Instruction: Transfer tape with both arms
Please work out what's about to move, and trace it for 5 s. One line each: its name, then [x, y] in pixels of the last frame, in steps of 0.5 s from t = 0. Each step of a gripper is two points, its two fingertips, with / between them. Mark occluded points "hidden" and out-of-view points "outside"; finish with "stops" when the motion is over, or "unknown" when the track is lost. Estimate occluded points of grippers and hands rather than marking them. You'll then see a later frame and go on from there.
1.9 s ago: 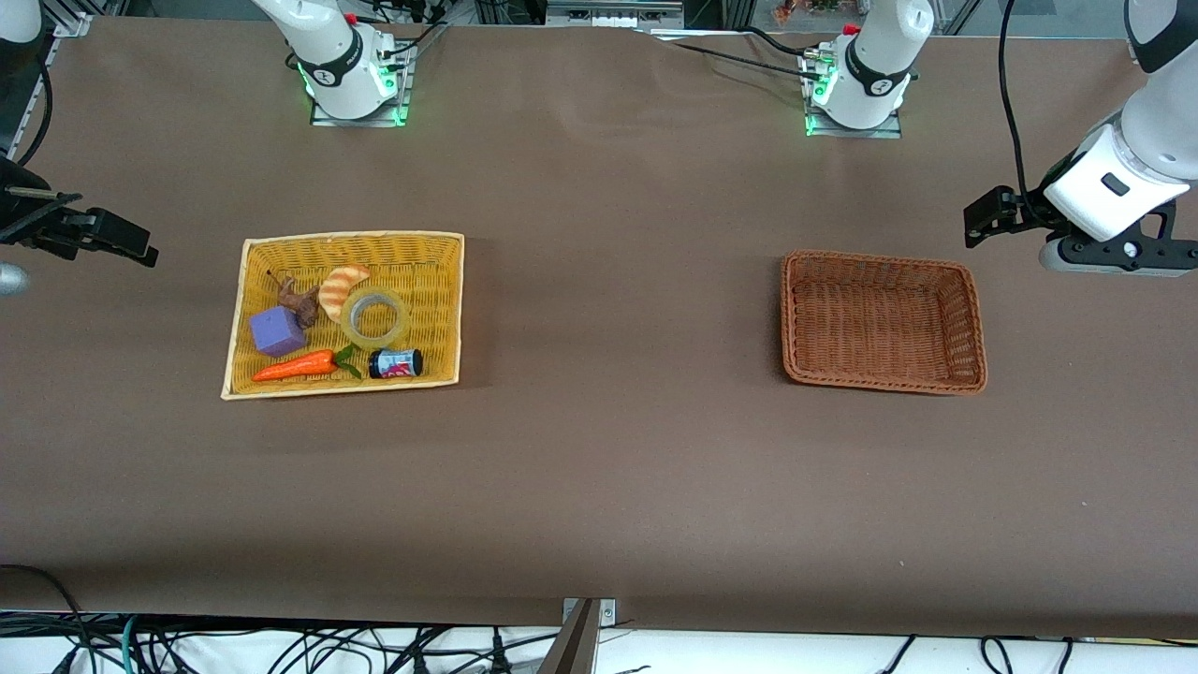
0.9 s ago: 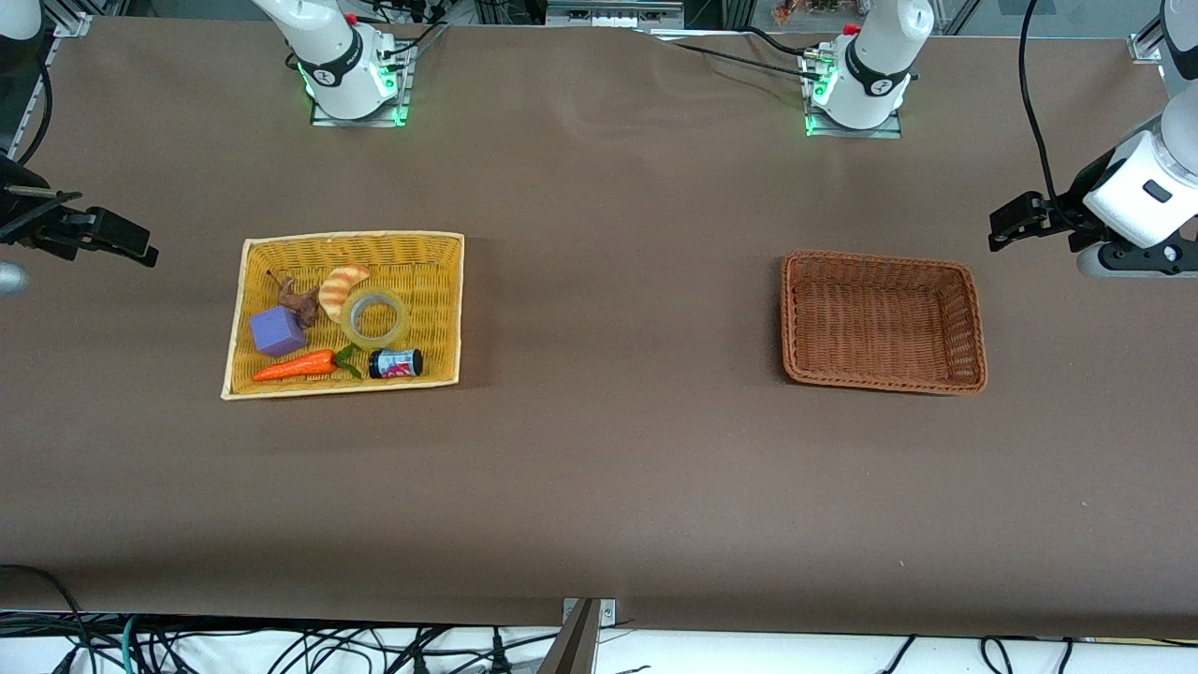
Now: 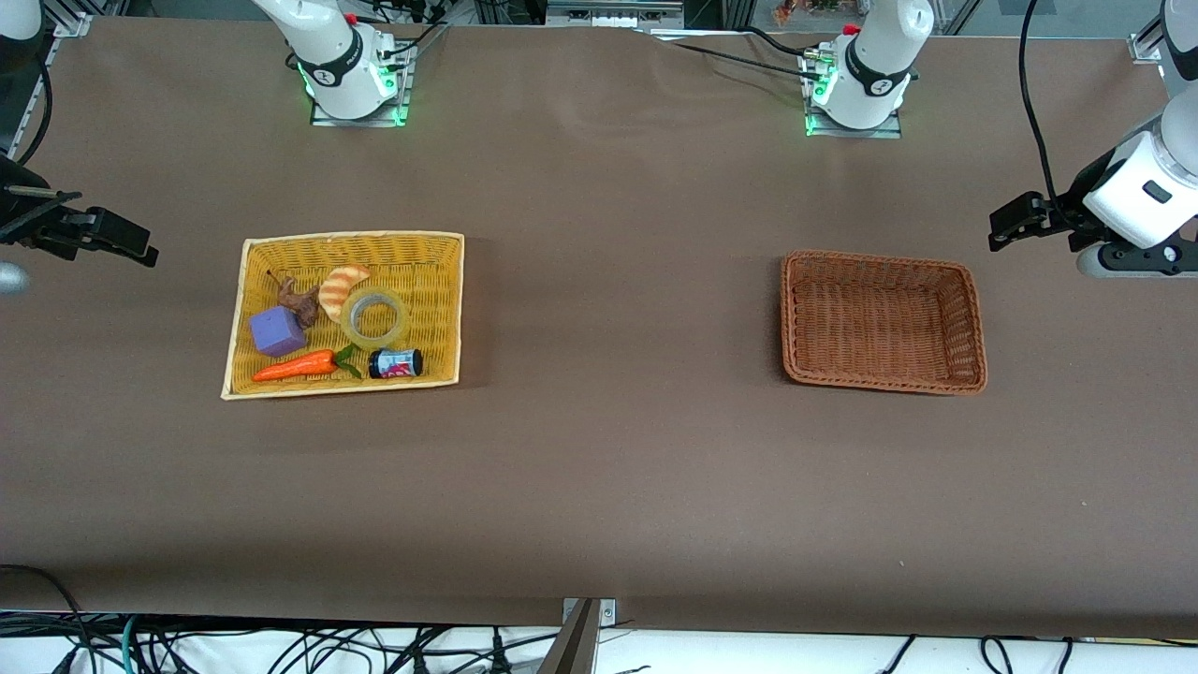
yellow tape roll: [374, 318] [374, 318] [374, 318] [374, 318] [374, 318] [374, 318] [374, 318] [374, 318] [377, 313] [434, 292] [558, 282]
robot's left gripper: [994, 243]/[1067, 244] [993, 243]/[1066, 244] [993, 243]/[1066, 244] [992, 242]/[1065, 243] [991, 241]/[1064, 242] [991, 241]/[1064, 242] [988, 241]/[1061, 242] [983, 240]/[1057, 242] [982, 240]/[1056, 242] [979, 240]/[1053, 242] [965, 238]/[1038, 242]
robot's right gripper: [78, 253]/[151, 259] [78, 253]/[151, 259] [103, 265]/[173, 270] [193, 293]/[256, 293] [270, 317]/[324, 316] [308, 316]/[358, 314] [320, 323]/[369, 321] [338, 325]/[359, 324] [330, 321]/[342, 320] [384, 294]/[398, 294] [521, 276]/[534, 279]

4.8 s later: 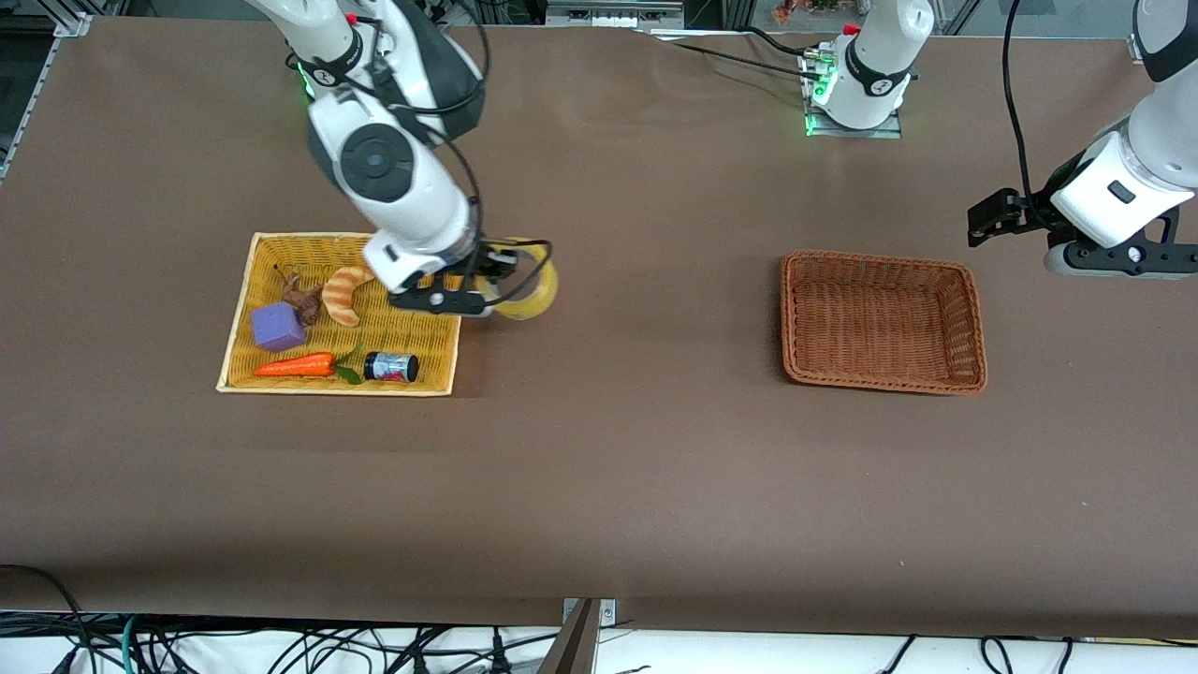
yellow tape roll: [522, 281] [614, 284] [632, 293] [642, 298] stops
robot's left gripper: [973, 239]/[1046, 242] [959, 237]/[1032, 241] [959, 237]/[1032, 241] [958, 238]/[1031, 242] [953, 243]/[1024, 247] [890, 250]/[960, 253] [749, 280]/[810, 278] [680, 303]/[732, 302] [645, 294]/[693, 292] [641, 295]/[686, 295] [654, 295]/[674, 295]
robot's right gripper: [480, 277]/[493, 279] [578, 279]/[590, 282] [607, 289]/[618, 292] [610, 293]/[621, 295] [601, 298]/[629, 303] [533, 302]/[592, 307] [315, 341]/[383, 340] [173, 345]/[242, 349] [30, 270]/[106, 277] [71, 207]/[146, 215] [109, 196]/[181, 202]

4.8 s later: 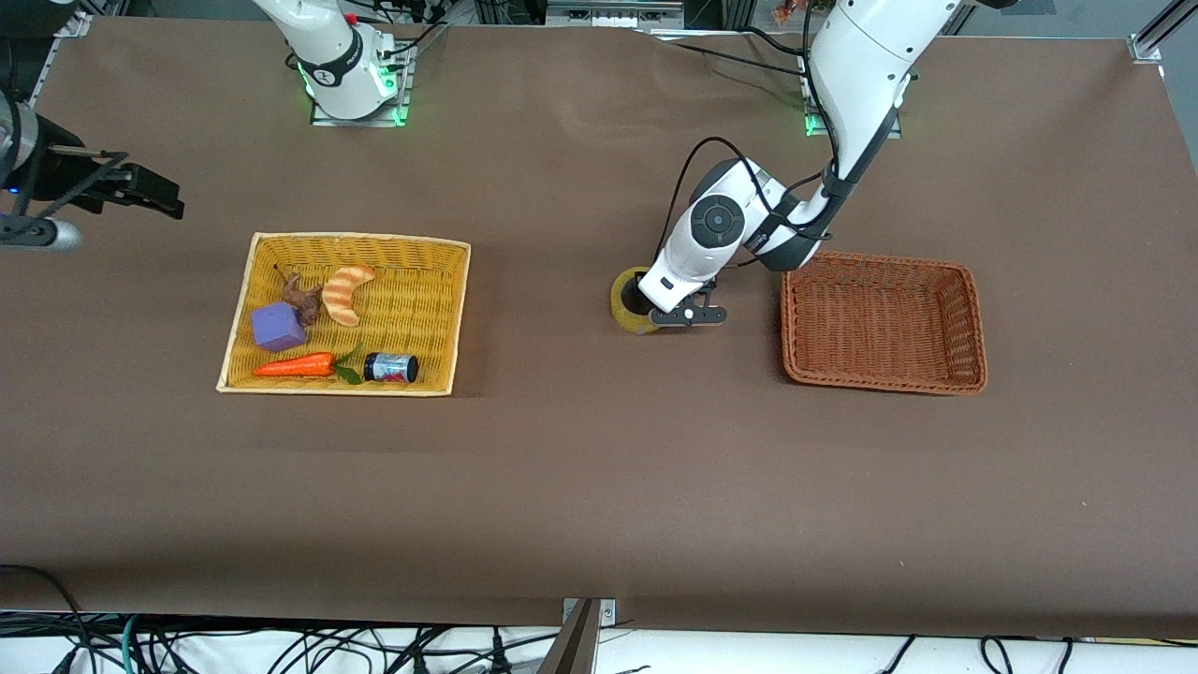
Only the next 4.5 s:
yellow tape roll: [642, 300] [655, 297] [745, 306] [828, 315] [835, 314] [841, 313] stops
robot's left gripper: [647, 294]/[681, 293] [663, 301]/[673, 300] [742, 312]/[754, 312] [853, 321]/[865, 325] [872, 315]/[883, 320] [860, 321]/[878, 329] [859, 319]/[907, 340] [916, 310]/[978, 334] [997, 260]/[1079, 284] [988, 267]/[1070, 285]
robot's right gripper: [104, 206]/[178, 211] [84, 173]/[158, 182] [38, 189]/[114, 201] [37, 220]/[115, 230] stops

